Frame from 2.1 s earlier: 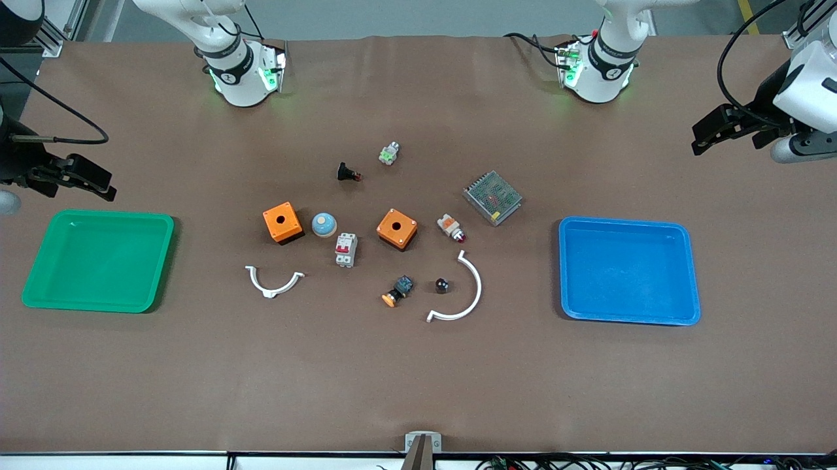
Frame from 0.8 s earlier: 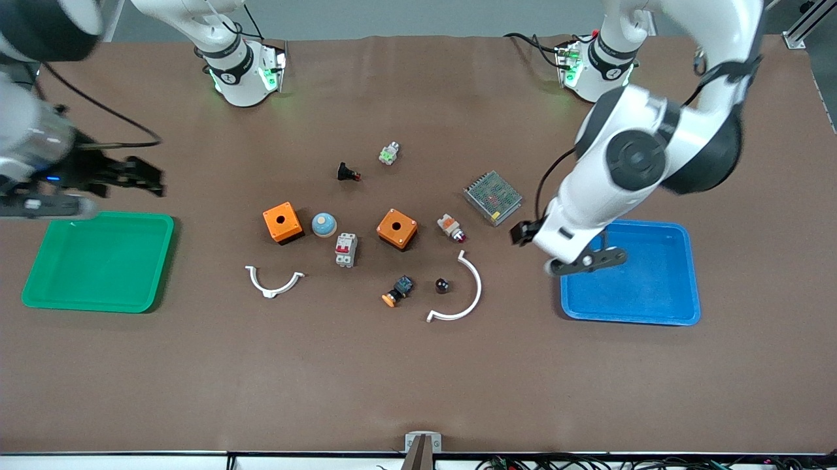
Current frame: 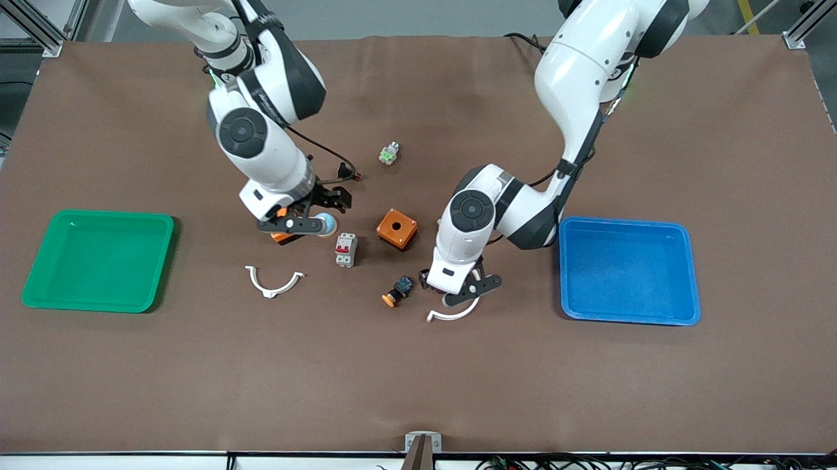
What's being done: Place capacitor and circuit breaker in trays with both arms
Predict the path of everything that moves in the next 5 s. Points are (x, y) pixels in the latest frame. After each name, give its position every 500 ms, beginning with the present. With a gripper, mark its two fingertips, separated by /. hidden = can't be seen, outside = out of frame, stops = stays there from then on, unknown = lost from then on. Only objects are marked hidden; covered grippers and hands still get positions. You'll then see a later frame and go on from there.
white and red circuit breaker: (345, 249) (345, 249) (345, 249) (345, 249) (345, 249) (345, 249) (322, 251) (280, 254) (211, 260) (142, 267) (91, 272)
robot's left gripper: (432, 285)/(459, 274) (430, 289)/(452, 280) (434, 287)/(446, 283) (439, 294)/(451, 288) (514, 300)/(525, 292) (582, 296)/(591, 285) (603, 286)/(611, 276) (603, 285)/(611, 275) (603, 288)/(610, 278) (602, 288)/(609, 278) (596, 288)/(603, 277)
robot's right gripper: (302, 208)/(341, 209) (319, 237)/(354, 239) (326, 241)/(360, 244) (330, 245)/(360, 248) (331, 247)/(356, 249) (336, 249)/(351, 251) (330, 254)/(344, 256) (259, 254)/(275, 255) (150, 268)/(166, 266) (90, 270)/(107, 268) (72, 272)/(88, 272)

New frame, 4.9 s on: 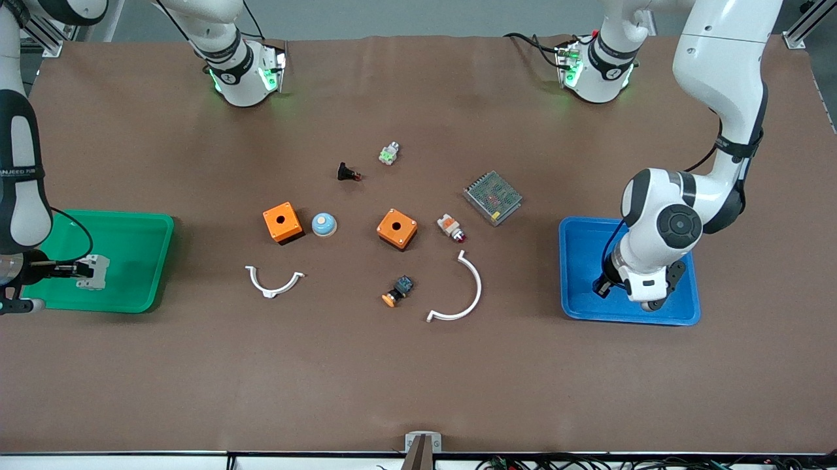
robot's left gripper: (598, 288)/(605, 278) (595, 288)/(602, 278) (595, 286)/(602, 276) (593, 278)/(599, 267) (592, 268)/(599, 257) (589, 267)/(597, 254) (589, 280)/(606, 251) (604, 263)/(634, 239) (658, 219)/(701, 198) (716, 187)/(771, 176) (733, 166)/(790, 158)
robot's right gripper: (74, 273)/(90, 272) (69, 275)/(85, 276) (66, 278)/(92, 279) (33, 268)/(73, 267) (24, 219)/(72, 220) (89, 188)/(137, 190) (116, 199)/(161, 200) (91, 195)/(140, 197) (77, 196)/(127, 197) (73, 196)/(124, 198) (70, 197)/(121, 198)

